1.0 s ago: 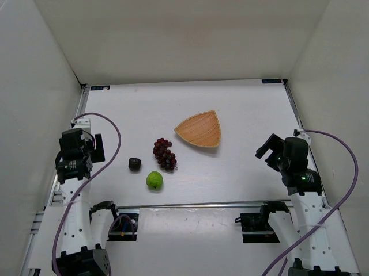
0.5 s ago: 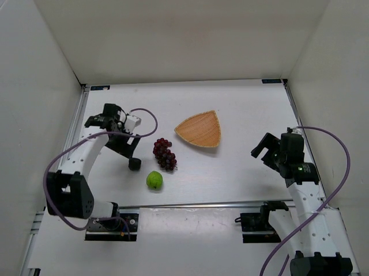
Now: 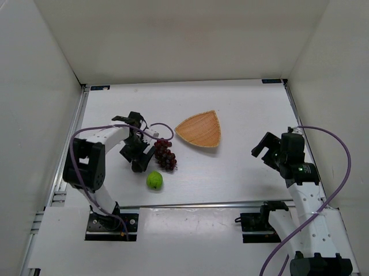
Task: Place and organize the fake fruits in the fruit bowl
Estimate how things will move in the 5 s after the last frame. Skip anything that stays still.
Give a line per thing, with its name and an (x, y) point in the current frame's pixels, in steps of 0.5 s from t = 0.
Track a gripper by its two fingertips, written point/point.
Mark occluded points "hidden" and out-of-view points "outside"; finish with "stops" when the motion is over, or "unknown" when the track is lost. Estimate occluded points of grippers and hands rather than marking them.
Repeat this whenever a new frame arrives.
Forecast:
small dark fake fruit: (137, 166) (136, 164) (178, 124) (195, 120) (199, 123) (199, 123) (199, 123) (199, 123) (198, 122) hidden hidden
round green fake fruit: (155, 180) (155, 180) (155, 180) (155, 180) (155, 180) (155, 180) (158, 167) (184, 142) (207, 131) stops
bunch of dark red grapes: (165, 154) (165, 154) (165, 154) (165, 154) (165, 154) (165, 154) (165, 154) hidden hidden hidden (170, 133)
robot's left gripper: (131, 162)/(145, 170) (132, 164)/(141, 169) (173, 110)/(181, 118) (190, 118)/(201, 130) (130, 95)/(149, 104) (87, 148)/(107, 149) (90, 150)/(110, 150) (119, 142)/(133, 155) (160, 144)/(158, 163) (164, 149)/(159, 162) (170, 135)/(171, 144)
robot's right gripper: (253, 150)/(271, 161) (255, 150)/(273, 161) (250, 148)/(267, 159) (231, 153)/(250, 155) (169, 175)/(182, 159) (148, 183)/(156, 170) (148, 173)/(157, 163) (202, 128)/(215, 128) (201, 125)/(219, 125) (206, 125)/(225, 125) (212, 126)/(232, 126)

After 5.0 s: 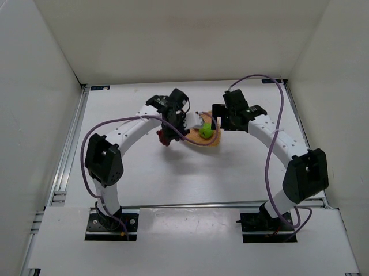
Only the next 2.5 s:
bunch of dark red grapes: (170, 133) (183, 126) (193, 130) (196, 134) stops
robot's left gripper: (171, 131)/(173, 140) (191, 117)/(194, 126) (195, 122)/(198, 138) (204, 120)/(207, 137) (134, 85)/(152, 95) (83, 152)/(103, 151)
robot's right gripper: (213, 127)/(233, 128) (235, 126)/(254, 134) (240, 132)/(259, 140) (241, 133)/(260, 141) (245, 142)/(263, 151) (254, 144)/(271, 156)

